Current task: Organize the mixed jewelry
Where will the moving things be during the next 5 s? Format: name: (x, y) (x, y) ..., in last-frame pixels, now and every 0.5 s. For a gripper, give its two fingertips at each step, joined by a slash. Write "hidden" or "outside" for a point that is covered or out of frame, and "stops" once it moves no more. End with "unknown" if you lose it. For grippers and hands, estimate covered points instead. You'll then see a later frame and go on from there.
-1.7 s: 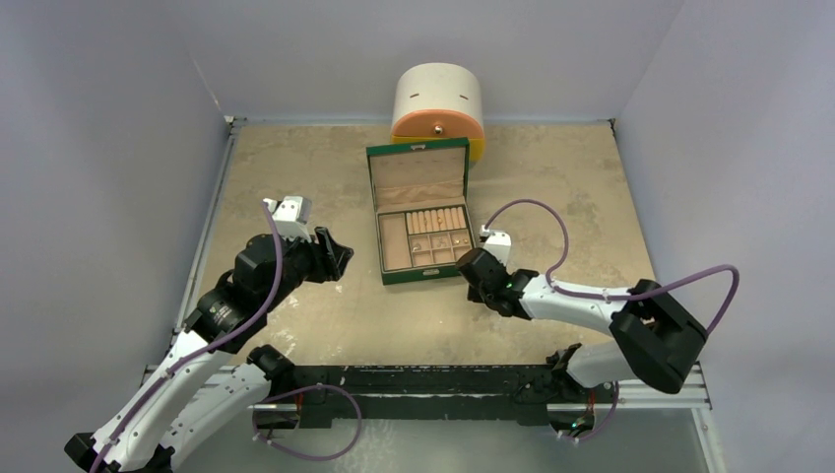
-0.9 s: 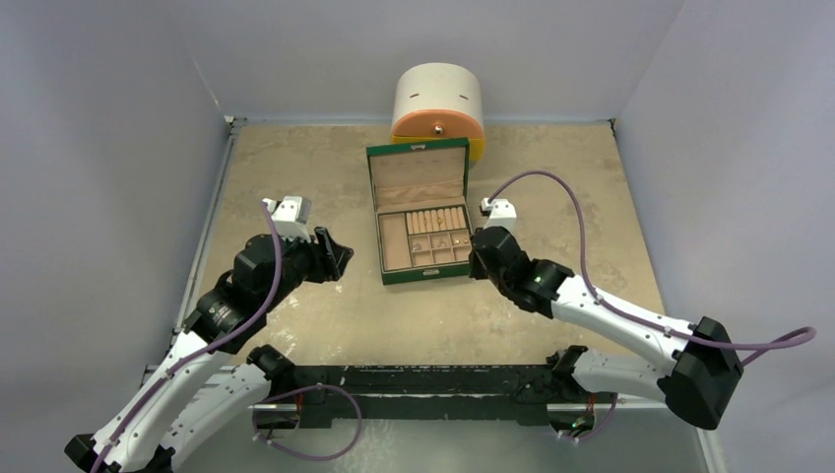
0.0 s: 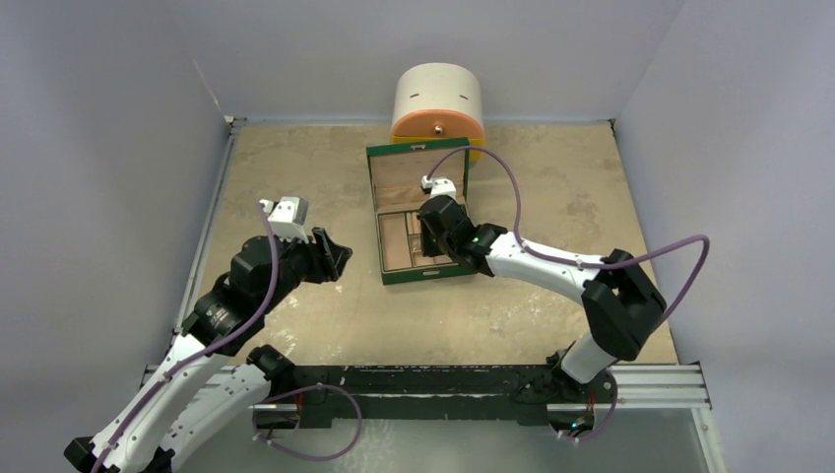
robot's left gripper: (330, 247)/(350, 249) (330, 247)/(350, 249) (330, 247)/(350, 249) (330, 247)/(350, 249) (331, 247)/(352, 249) (325, 232)/(347, 233) (316, 179)/(348, 175) (318, 144)/(345, 134) (331, 140)/(339, 134) (364, 148)/(365, 147) (383, 149)/(383, 148)
robot's right gripper: (424, 240)/(424, 240) (418, 245)/(418, 245) (423, 244)/(425, 244) (431, 232)/(436, 232) (464, 214)/(472, 213) (492, 181)/(496, 181) (491, 149)/(491, 149) (486, 150)/(486, 150) (481, 149)/(481, 149) (483, 156)/(483, 156) (476, 175)/(476, 175)

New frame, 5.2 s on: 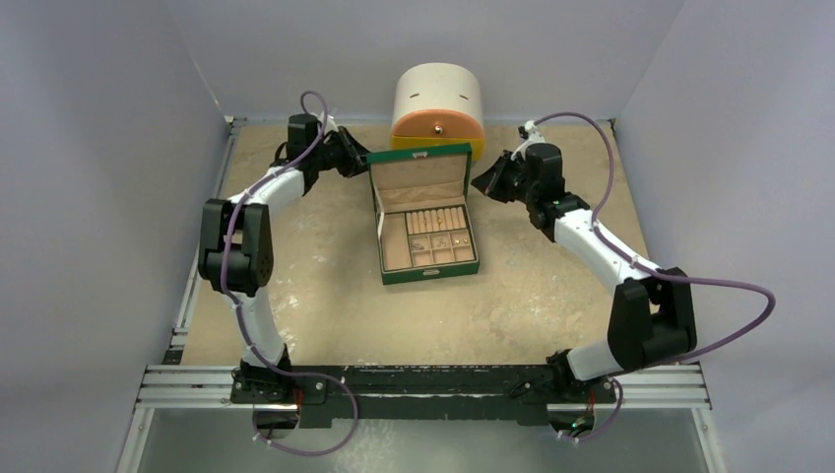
green jewelry box: (423, 216) (424, 223) (427, 236) stops
robot's left gripper: (383, 161)/(384, 160) (378, 170)/(378, 170) (371, 200)/(371, 200) (350, 218)/(352, 217) (336, 232)/(338, 232) (341, 241)/(343, 241) stops
robot's right gripper: (474, 181)/(474, 181) (473, 201)/(473, 201) (471, 220)/(471, 220) (472, 240)/(472, 240) (479, 247)/(479, 247) (489, 257)/(489, 257) (455, 251)/(455, 251) (428, 250)/(428, 250) (429, 256)/(429, 256) stops

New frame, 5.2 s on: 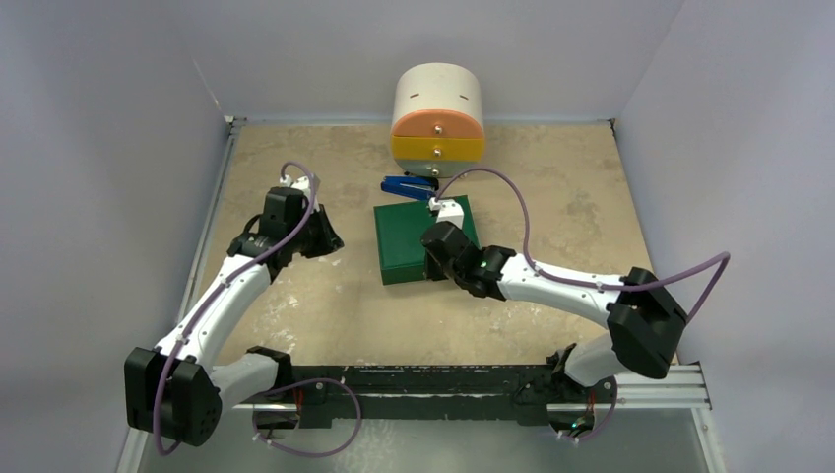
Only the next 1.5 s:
robot's left gripper: (340, 243)/(342, 243) (343, 250)/(346, 250) (336, 253)/(345, 252) (320, 245)/(348, 240)
robot's right gripper: (426, 263)/(426, 263) (452, 265)/(452, 265) (475, 280)/(499, 281) (498, 290)/(532, 298)

